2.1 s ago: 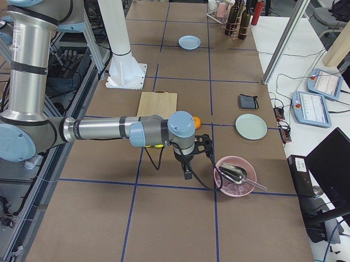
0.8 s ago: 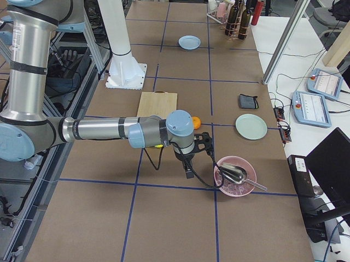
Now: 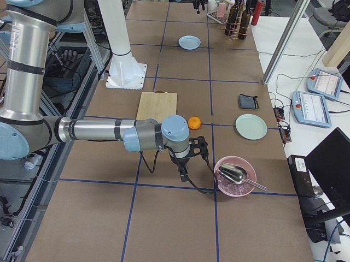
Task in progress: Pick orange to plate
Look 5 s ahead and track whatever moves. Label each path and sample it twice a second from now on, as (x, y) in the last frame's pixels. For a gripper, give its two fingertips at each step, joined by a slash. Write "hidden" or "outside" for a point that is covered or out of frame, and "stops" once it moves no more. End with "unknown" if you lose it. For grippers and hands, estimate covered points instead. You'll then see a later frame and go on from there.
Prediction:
light blue plate: (189, 43) (189, 43) (189, 43) (189, 43) (189, 43) (188, 45) (191, 54) (195, 66) (195, 72) (195, 78) (195, 79)
robot's left gripper: (203, 9)/(198, 13) (198, 22)/(196, 26) (193, 32)/(192, 34) (191, 34)/(191, 37) (190, 37)/(190, 38) (190, 38)/(190, 38) (195, 45)/(195, 45) (197, 63)/(197, 63) (197, 69)/(197, 69) (199, 63)/(197, 66) (205, 31)/(201, 37)
robot's right gripper: (181, 159)/(185, 177) (180, 160)/(183, 178) (180, 159)/(183, 178) (180, 159)/(183, 178) (180, 159)/(184, 178) (180, 159)/(183, 178) (180, 160)/(183, 178) (180, 160)/(183, 179) (180, 160)/(183, 178) (183, 155)/(187, 173) (184, 141)/(190, 159)

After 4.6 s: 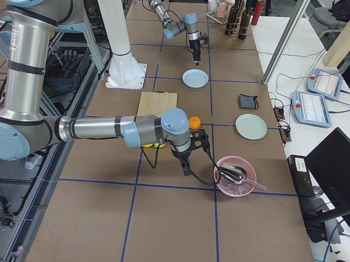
orange: (194, 123) hidden hidden hidden (194, 123) (194, 123) (194, 123) (195, 121) (196, 118) (198, 111) (199, 90)
robot's left gripper: (199, 60)/(197, 64) (206, 27)/(202, 32) outside/(205, 3) outside stops
robot's right gripper: (183, 153)/(188, 171) (184, 140)/(191, 158) (190, 132)/(198, 148) (193, 128)/(201, 144) (196, 117)/(201, 131) (195, 112)/(199, 123) (195, 113)/(198, 123) (194, 117)/(197, 127) (194, 121)/(197, 131) (198, 109)/(200, 117) (200, 81)/(201, 88)

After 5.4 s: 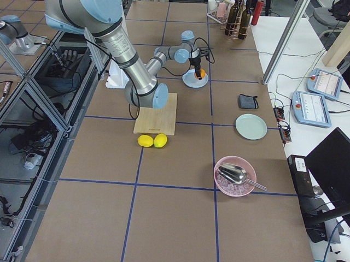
robot's right gripper: (200, 73)/(201, 80) (197, 77)/(197, 83) (197, 72)/(198, 79) (207, 70)/(209, 77) (224, 93)/(232, 102) (213, 130)/(220, 143) (193, 162)/(197, 179) (189, 167)/(190, 186) (191, 167)/(192, 186) (189, 169)/(190, 188) (188, 169)/(189, 188)

